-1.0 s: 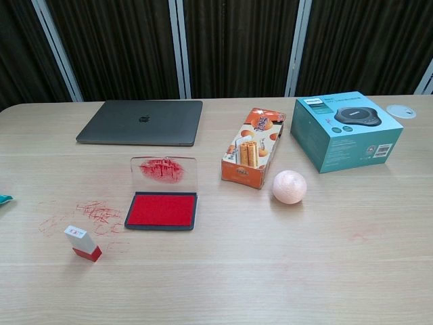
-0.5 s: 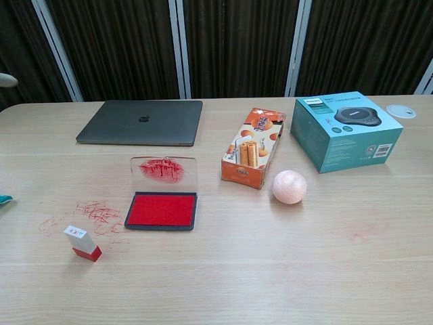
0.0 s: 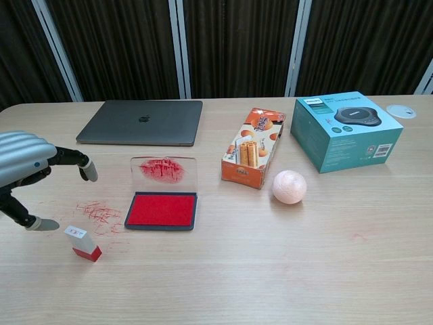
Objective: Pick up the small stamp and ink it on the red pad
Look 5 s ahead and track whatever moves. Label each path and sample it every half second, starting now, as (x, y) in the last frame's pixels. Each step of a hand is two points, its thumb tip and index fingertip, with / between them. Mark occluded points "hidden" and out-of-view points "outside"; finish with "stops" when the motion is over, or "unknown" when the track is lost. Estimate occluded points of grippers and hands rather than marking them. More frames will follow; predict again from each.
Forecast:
small white and red stamp: (83, 244) (83, 244) (83, 244) (85, 242) (94, 234) (125, 196) (149, 193) (151, 198) (151, 200) (151, 202) (148, 193)
left robot hand: (58, 225)/(95, 180) (68, 240)/(88, 215) (76, 242)/(89, 225) (80, 240)/(87, 231) (88, 232)/(93, 223) (122, 194)/(125, 186) (147, 189)/(150, 181) (151, 194)/(153, 187) (152, 197)/(154, 189) (155, 200)/(156, 191) (150, 190)/(151, 182)

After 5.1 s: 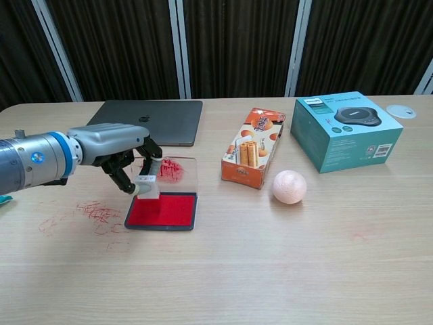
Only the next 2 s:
small white and red stamp: (147, 191) (112, 193) (100, 203) stops
left robot hand: (149, 188)/(150, 179) (113, 190)/(114, 182) (100, 200)/(102, 193) (91, 198)/(100, 183) (70, 183)/(91, 150)

